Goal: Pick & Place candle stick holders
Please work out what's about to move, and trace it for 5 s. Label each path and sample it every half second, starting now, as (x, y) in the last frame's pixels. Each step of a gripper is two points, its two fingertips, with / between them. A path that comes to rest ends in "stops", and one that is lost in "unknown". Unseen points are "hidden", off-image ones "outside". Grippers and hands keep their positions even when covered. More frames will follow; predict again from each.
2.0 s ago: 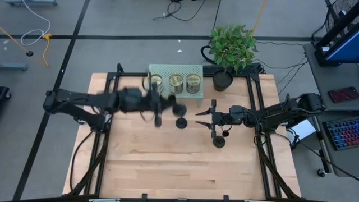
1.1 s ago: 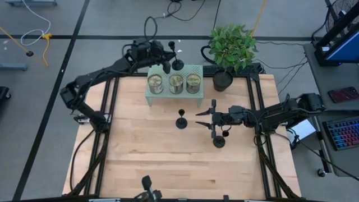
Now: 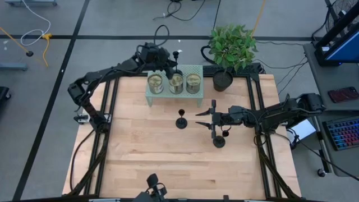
robot's left gripper: (176, 64)/(176, 64) (176, 64)/(177, 66) (176, 63)/(177, 65) (175, 62)/(178, 66) (171, 59)/(174, 65) (160, 78)/(161, 84) (167, 113)/(165, 118) (174, 119)/(173, 124) (180, 115)/(181, 119) (185, 114)/(186, 119) (185, 114)/(185, 115)

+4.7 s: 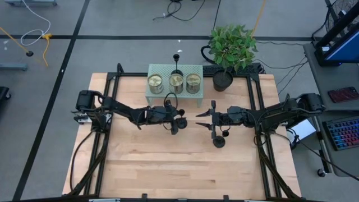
black candlestick holder: (181, 120) (180, 121) (178, 122) (162, 80) (156, 57) (155, 58) (156, 61) (157, 65) (159, 66) stops
robot's left gripper: (184, 113)/(186, 118) (185, 116)/(185, 116) (182, 117)/(182, 117) (162, 75)/(162, 76) (157, 48)/(157, 48) (156, 50)/(157, 50) (158, 58)/(158, 58) (158, 59)/(159, 59) (161, 61)/(161, 61) (161, 62)/(163, 63) (161, 63)/(163, 64)

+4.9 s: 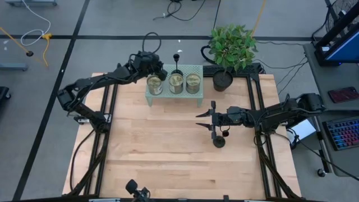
black candlestick holder: (221, 139) (221, 139) (221, 139) (221, 139) (221, 139) (221, 139) (221, 139) (221, 139) (221, 139) (217, 131) (205, 104)
robot's left gripper: (161, 62)/(163, 64) (161, 62)/(164, 65) (158, 59)/(163, 64) (152, 55)/(157, 60) (146, 61)/(151, 67) (149, 67)/(152, 74) stops
robot's right gripper: (196, 123)/(196, 117) (196, 123)/(196, 117) (196, 123)/(196, 117) (196, 123)/(196, 117) (202, 123)/(202, 117) (216, 132)/(214, 122) (221, 144)/(216, 135) (221, 140)/(218, 131) (220, 137)/(218, 129) (219, 133)/(218, 130) (217, 111)/(217, 107)

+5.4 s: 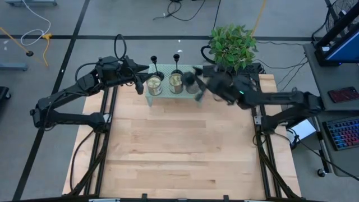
black candlestick holder: (191, 76) (185, 61) (188, 60) (192, 62) (194, 63) (194, 64) (195, 64) stops
robot's left gripper: (149, 67)/(153, 73) (149, 67)/(153, 73) (149, 67)/(153, 73) (149, 67)/(153, 73) (149, 67)/(153, 73) (149, 67)/(153, 73) (149, 67)/(153, 73) (149, 67)/(153, 74) (149, 67)/(153, 74) (148, 67)/(151, 73) (132, 74)/(132, 74)
robot's right gripper: (191, 73)/(194, 69) (184, 49)/(187, 47) (189, 48)/(192, 46) (193, 52)/(196, 50) (195, 54)/(199, 52) (193, 55)/(197, 53) (192, 56)/(197, 54) (191, 53)/(198, 49) (188, 51)/(196, 46) (184, 66)/(190, 58) (205, 88)/(206, 86)

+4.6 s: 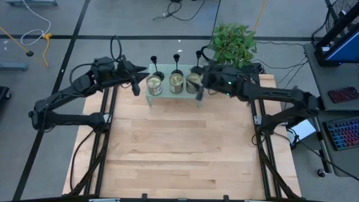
robot's left gripper: (147, 67)/(150, 73) (128, 75)/(128, 76) (135, 93)/(135, 93) (142, 98)/(142, 98) (143, 101)/(143, 102) stops
robot's right gripper: (186, 76)/(190, 67) (209, 90)/(209, 89) (220, 101)/(221, 101) (225, 107)/(225, 107) stops

